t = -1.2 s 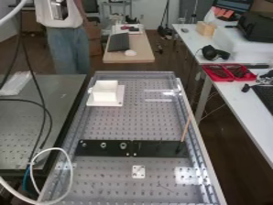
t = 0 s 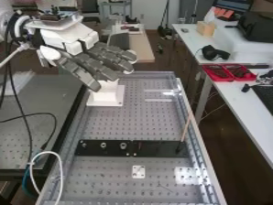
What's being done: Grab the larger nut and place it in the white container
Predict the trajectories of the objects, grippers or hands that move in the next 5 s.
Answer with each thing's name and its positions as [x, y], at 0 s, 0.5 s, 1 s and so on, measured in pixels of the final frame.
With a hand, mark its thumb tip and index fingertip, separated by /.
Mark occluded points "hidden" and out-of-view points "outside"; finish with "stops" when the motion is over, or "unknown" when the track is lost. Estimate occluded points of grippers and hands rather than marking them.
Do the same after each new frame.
five-fingered robot hand: [110, 65]/[136, 56] [99, 95]/[121, 94] [92, 120]/[108, 122] [91, 128]/[106, 131] [91, 135]/[104, 138] [92, 142]/[103, 145] [96, 144]/[106, 148] [99, 146]/[107, 151] [99, 145]/[105, 149] stops
human hand, black glove on the left: outside outside [65, 14]/[69, 18] [66, 19]/[70, 22] [66, 24]/[71, 27] [67, 27]/[72, 30] [68, 29]/[74, 32] [69, 30]/[74, 33] [69, 30]/[74, 34] [70, 31]/[75, 34] [71, 29]/[76, 32]

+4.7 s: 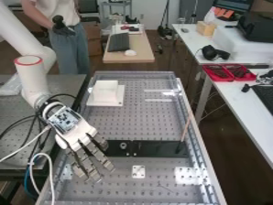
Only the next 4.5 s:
five-fingered robot hand: [100, 145]/[106, 149] [101, 144]/[106, 147] [107, 110]/[114, 110] [110, 85]/[118, 83] [111, 74]/[122, 70] [111, 68]/[128, 62] [112, 62]/[134, 53] [110, 58]/[135, 48] [109, 55]/[135, 45] [110, 53]/[135, 42]
human hand, black glove on the left: [70, 31]/[76, 34] [71, 28]/[76, 31] [72, 16]/[78, 18] [71, 12]/[78, 13] outside outside outside outside outside outside
human hand, bare on the right: outside outside outside outside outside outside [109, 42]/[118, 42] [108, 42]/[118, 43] [103, 39]/[111, 42] [99, 36]/[104, 39]

